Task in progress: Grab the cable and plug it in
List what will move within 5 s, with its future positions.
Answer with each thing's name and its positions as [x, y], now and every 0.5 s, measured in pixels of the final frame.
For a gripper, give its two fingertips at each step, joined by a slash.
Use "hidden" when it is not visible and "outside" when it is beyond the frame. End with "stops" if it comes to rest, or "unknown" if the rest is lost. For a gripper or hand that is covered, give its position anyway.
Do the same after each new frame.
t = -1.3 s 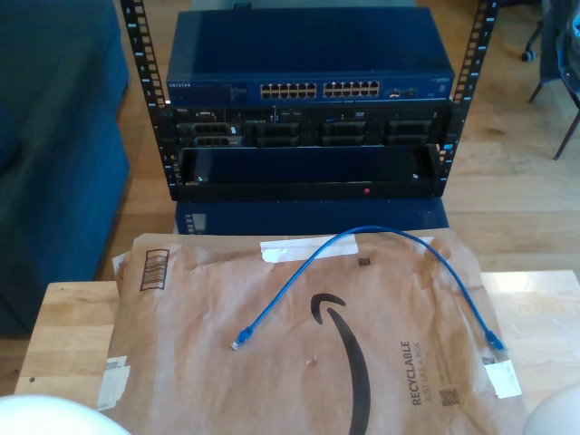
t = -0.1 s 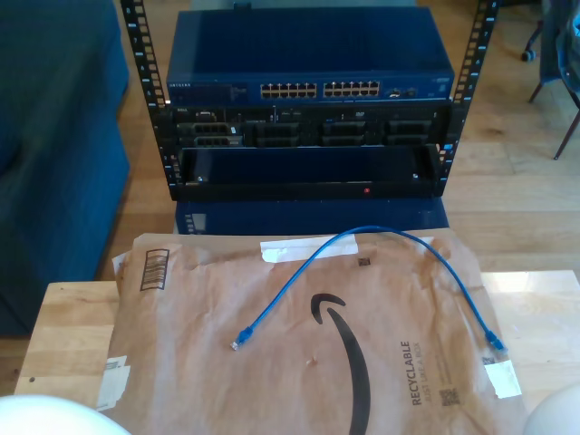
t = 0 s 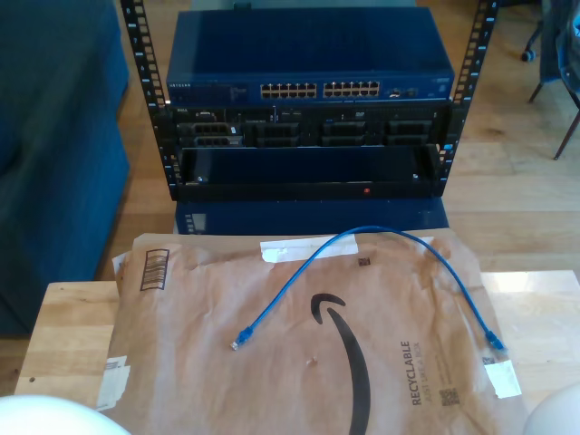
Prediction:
blue ethernet cable: [370, 229] [370, 229] [370, 229] [370, 229] [370, 229] [370, 229] [370, 229] [370, 229] [370, 229] [370, 229] [382, 238]
robot's left gripper: outside outside outside outside outside outside/[29, 334] [36, 379]/[69, 320] [56, 369]/[87, 312] [57, 374]/[88, 317] stops
robot's right gripper: outside outside outside outside outside [439, 212]/[491, 259] [311, 206]/[363, 244] [268, 259]/[319, 290] [251, 301]/[294, 336] [254, 312]/[285, 344] [255, 316]/[273, 334]

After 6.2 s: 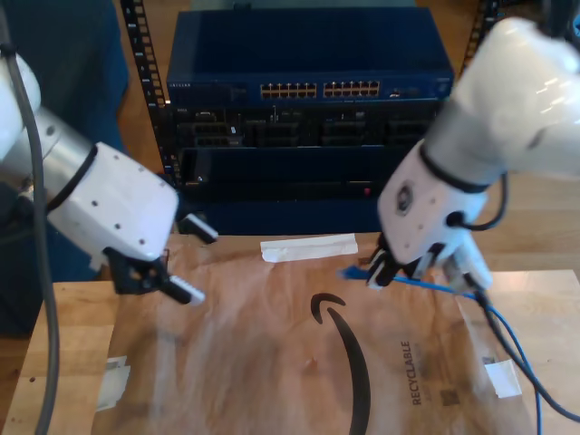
blue ethernet cable: [497, 314] [481, 264] [473, 242] [470, 241] [470, 247] [470, 248] [469, 250] [465, 253] [457, 261] [451, 265] [446, 264]
robot's left gripper: [195, 293]/[208, 239] [288, 235]/[297, 178] [311, 228]/[321, 170] [330, 204]/[338, 145] [327, 188]/[335, 130] [333, 179]/[338, 144] [335, 170]/[337, 149] [338, 167]/[339, 160] [328, 158]/[329, 152] [303, 152]/[304, 149] [291, 131]/[294, 129]
robot's right gripper: [378, 277]/[379, 282] [374, 212]/[374, 217] [371, 169]/[371, 173] [371, 169]/[371, 174] [372, 180]/[372, 184] [371, 180]/[371, 185] [372, 179]/[372, 184] [372, 179]/[372, 183] [392, 80]/[397, 154] [392, 56]/[411, 146] [369, 49]/[379, 146]

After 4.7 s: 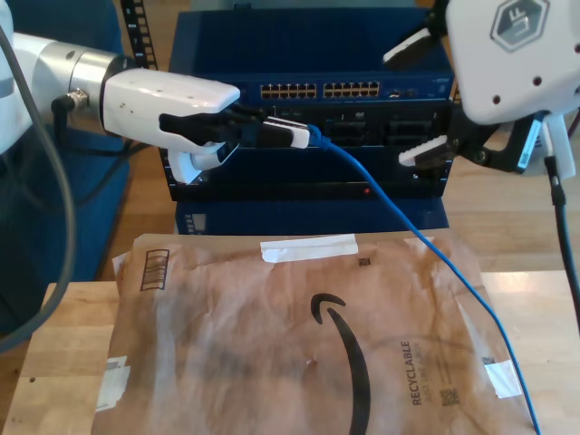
blue ethernet cable: [449, 265] [444, 264] [439, 263] [435, 260] [430, 258] [427, 258] [426, 257] [427, 256] [431, 255] [429, 253] [518, 237]
robot's left gripper: [299, 139]/[300, 136] [285, 137]/[288, 136] [273, 130]/[277, 129] [264, 116]/[269, 115] [259, 117]/[266, 117] [259, 117]/[266, 117] [255, 117]/[262, 116] [255, 111]/[262, 111] [256, 114]/[263, 114] [222, 110]/[269, 114] [185, 144]/[206, 146]
robot's right gripper: [397, 63]/[411, 153] [332, 38]/[342, 140] [323, 59]/[333, 165] [304, 51]/[308, 157] [303, 54]/[301, 149] [293, 82]/[291, 131] [287, 93]/[286, 127] [281, 97]/[281, 130] [283, 97]/[282, 110] [282, 95]/[281, 108] [412, 54]/[410, 65]

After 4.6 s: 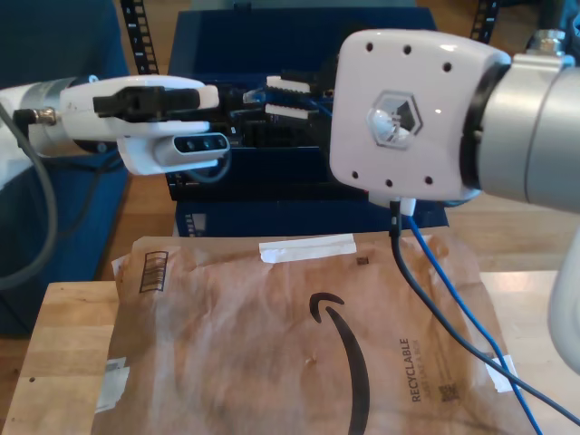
blue ethernet cable: [429, 253] [540, 233] [575, 210] [560, 237] [558, 257] [559, 276] [558, 289] [547, 280] [524, 270] [497, 263] [474, 258]
robot's left gripper: [213, 101]/[257, 105] [165, 168]/[179, 166] outside outside outside outside outside outside stops
robot's right gripper: [278, 91]/[278, 104] [423, 57]/[421, 68] [485, 84]/[482, 94] [467, 135]/[465, 143] [465, 164]/[464, 172] [464, 193]/[463, 201] [463, 215]/[462, 223] [465, 180]/[463, 188] [432, 163]/[431, 170] [393, 138]/[393, 146] [354, 146]/[355, 153]

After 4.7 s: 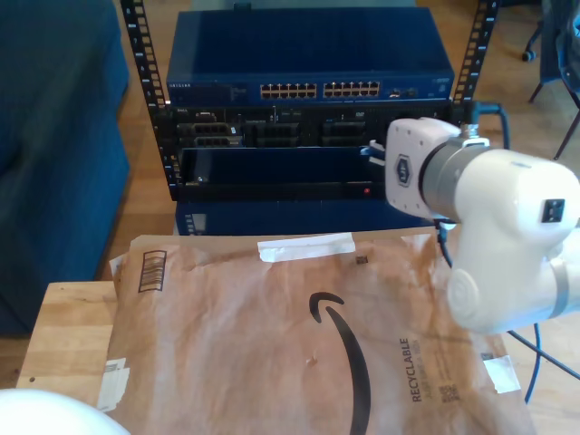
blue ethernet cable: [487, 260] [466, 257] [446, 254] [452, 236] [459, 218] [455, 213] [449, 209] stops
robot's right gripper: [382, 149]/[382, 156] [350, 139]/[350, 146] [357, 113]/[357, 120] [352, 110]/[350, 117] [368, 97]/[367, 103] [378, 106]/[378, 111] [368, 101]/[368, 106] [371, 96]/[371, 101] [375, 97]/[375, 102] [379, 93]/[378, 97] [377, 97]/[376, 102]

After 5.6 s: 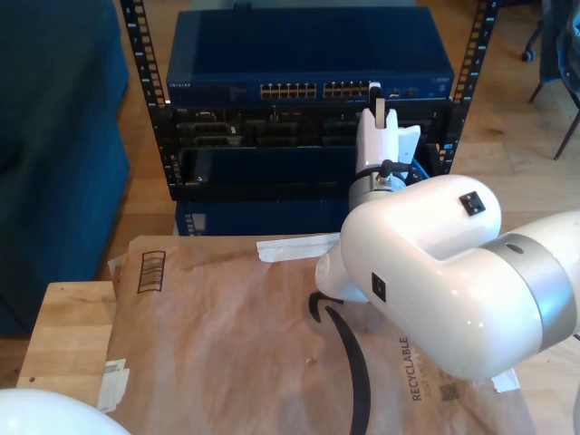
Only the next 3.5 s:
blue ethernet cable: [448, 203] [446, 198] [436, 186] [430, 181] stops
robot's right gripper: [372, 93]/[372, 98] [391, 98]/[388, 117] [409, 124]/[405, 164] outside outside outside outside outside

